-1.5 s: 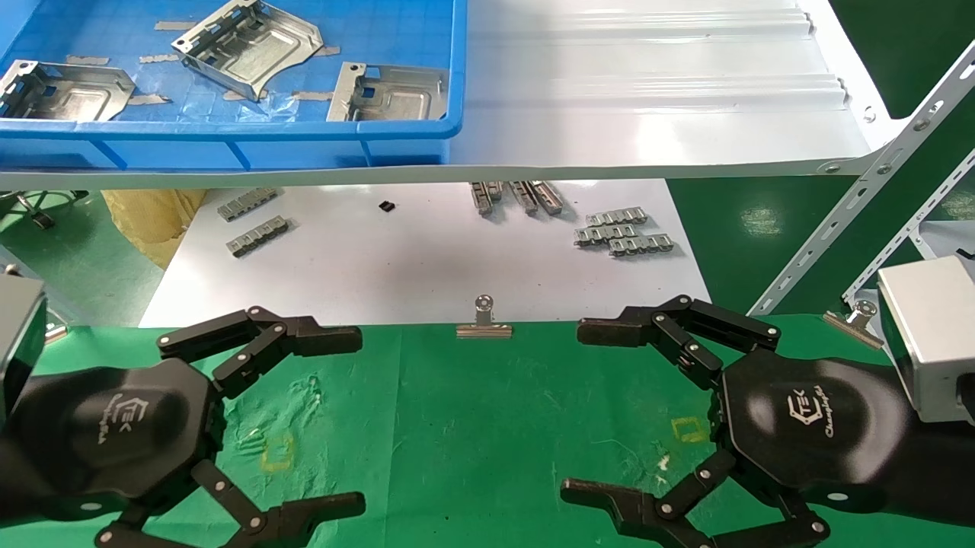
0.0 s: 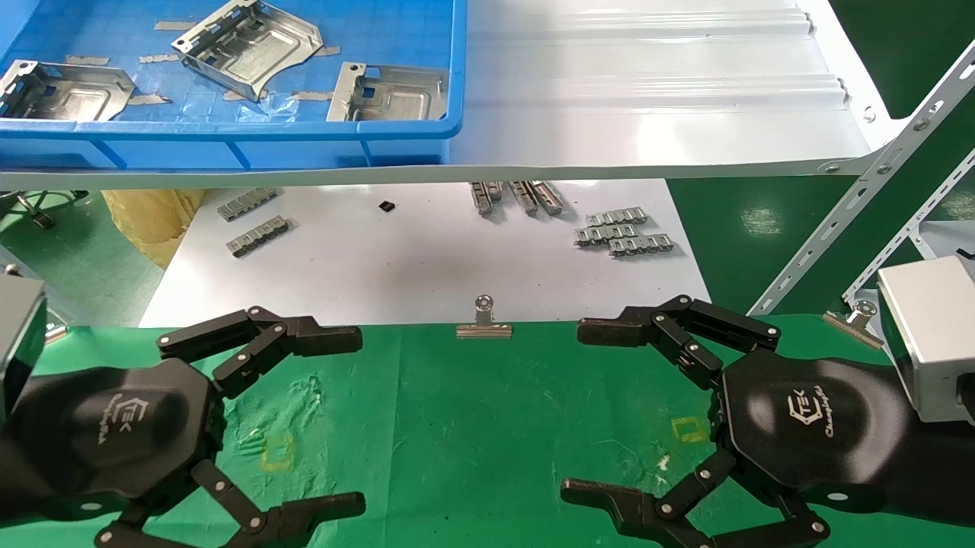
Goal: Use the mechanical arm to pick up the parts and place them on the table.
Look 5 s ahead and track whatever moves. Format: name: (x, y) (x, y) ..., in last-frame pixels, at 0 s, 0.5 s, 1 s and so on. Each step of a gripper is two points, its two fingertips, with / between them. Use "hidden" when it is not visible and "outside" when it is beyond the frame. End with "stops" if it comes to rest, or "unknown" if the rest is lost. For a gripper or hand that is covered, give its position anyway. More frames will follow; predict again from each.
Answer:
stamped metal bracket: (248, 46) (248, 46) (248, 46) (248, 46) (248, 46) (248, 46) (249, 46) (250, 47) (251, 47) (251, 3) (353, 78)
robot's left gripper: (344, 496)/(343, 360) (344, 496)/(343, 360) (344, 496)/(343, 360) (344, 496)/(343, 360) (352, 440)/(346, 310) (324, 13)/outside outside (243, 30)/(192, 8) (236, 28)/(208, 16) outside (331, 23)/(325, 13)
robot's right gripper: (569, 494)/(577, 334) (568, 491)/(576, 335) (556, 471)/(565, 348) (545, 432)/(549, 376) (543, 409)/(544, 396) (543, 406)/(544, 399) (543, 408)/(544, 397) (544, 427)/(548, 380) (554, 465)/(562, 351) (566, 489)/(575, 337) (569, 494)/(577, 334)

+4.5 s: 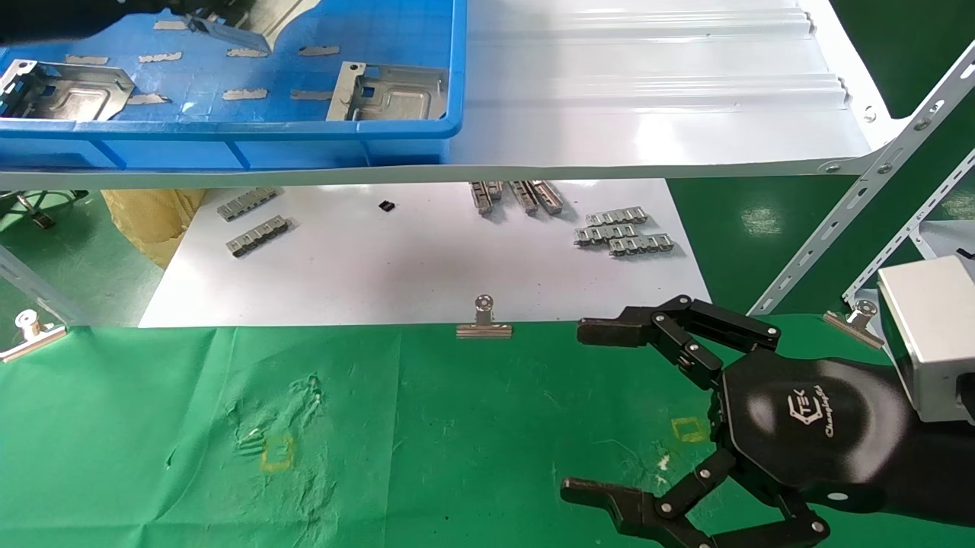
stamped metal bracket: (251, 3) (353, 78) (347, 237) (298, 366) (269, 444) stops
robot's left gripper: outside (331, 23)/(325, 13) (334, 191)/(331, 178) (296, 360)/(298, 348) (279, 406)/(280, 395) (293, 402)/(293, 385) (305, 387)/(301, 347) (317, 397)/(309, 332) (338, 400)/(327, 322) (348, 411)/(337, 321) (348, 454)/(342, 339)

